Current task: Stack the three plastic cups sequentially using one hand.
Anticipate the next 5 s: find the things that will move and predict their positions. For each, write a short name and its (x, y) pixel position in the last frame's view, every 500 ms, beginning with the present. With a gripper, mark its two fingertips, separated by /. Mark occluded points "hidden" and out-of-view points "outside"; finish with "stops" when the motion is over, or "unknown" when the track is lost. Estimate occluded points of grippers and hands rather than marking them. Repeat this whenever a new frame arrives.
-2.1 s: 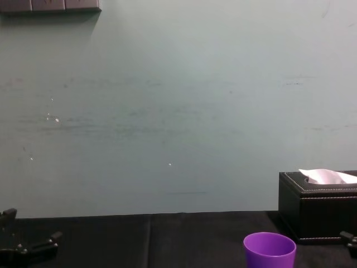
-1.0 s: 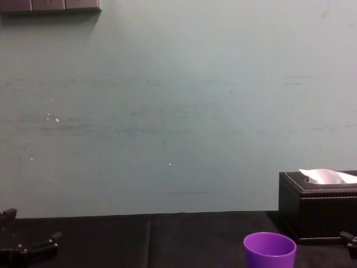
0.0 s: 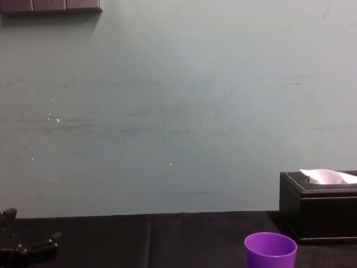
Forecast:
lime green plastic cup: hidden hidden hidden hidden hidden hidden hidden hidden hidden (345, 238) (325, 224)
right gripper: outside outside outside outside outside outside outside outside outside (337, 233)/(356, 216) (315, 218)/(340, 201)

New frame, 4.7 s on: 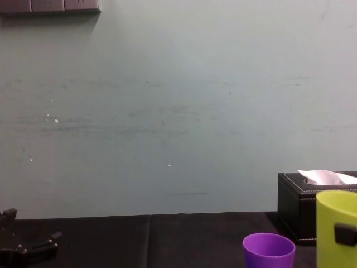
lime green plastic cup: (345, 238) (311, 214) (282, 197) (271, 209) (269, 221) (269, 240) (269, 253) stops
right gripper: (337, 233)/(356, 216) (300, 208)/(328, 191) (268, 191)/(302, 174) (258, 204)/(291, 186) (255, 218)/(288, 199) (254, 221)/(284, 201) (253, 222)/(284, 200) (258, 223)/(290, 201) (282, 259)/(313, 229) outside outside

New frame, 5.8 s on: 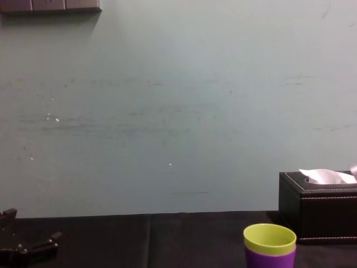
blue plastic cup: hidden hidden (220, 267) (229, 267) (244, 264) (257, 248) (268, 222) (279, 196) (278, 200) (274, 212) (272, 228)
right gripper: outside outside outside outside (230, 267)/(271, 243) (237, 250)/(276, 227) (248, 220)/(285, 200) (260, 191)/(294, 174) (259, 194)/(292, 177) (256, 204)/(288, 187) (253, 209)/(286, 191)

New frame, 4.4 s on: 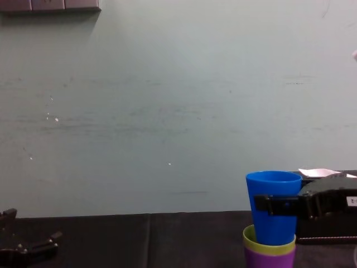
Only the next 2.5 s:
blue plastic cup: (274, 208) (272, 225) (270, 241) (269, 248) stops
right gripper: (256, 203)/(289, 186) (253, 208)/(286, 190) (251, 212)/(283, 194) (250, 214)/(284, 196) (260, 207)/(296, 189) (325, 197)/(346, 181)

